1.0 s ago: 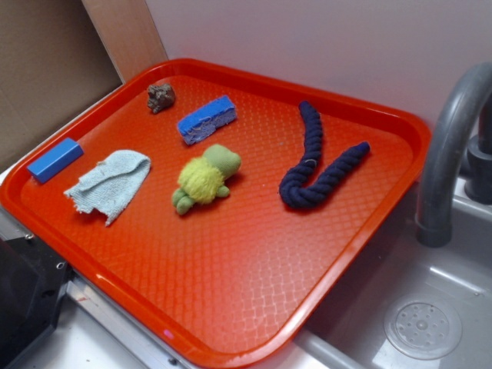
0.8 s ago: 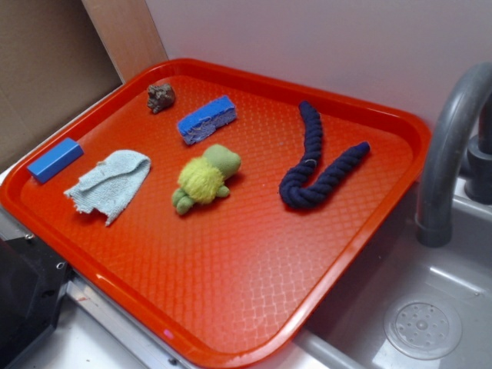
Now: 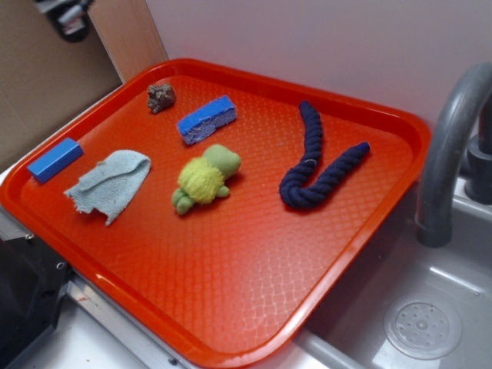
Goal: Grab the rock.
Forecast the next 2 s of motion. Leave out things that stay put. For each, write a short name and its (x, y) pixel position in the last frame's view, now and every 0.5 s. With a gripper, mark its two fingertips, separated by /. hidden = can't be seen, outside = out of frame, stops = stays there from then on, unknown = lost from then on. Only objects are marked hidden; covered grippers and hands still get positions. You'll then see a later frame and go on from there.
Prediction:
robot's right gripper: outside/(80, 25) (123, 19)/(136, 53) (149, 61)/(156, 90) (160, 90)/(164, 112) (153, 90)/(162, 106)

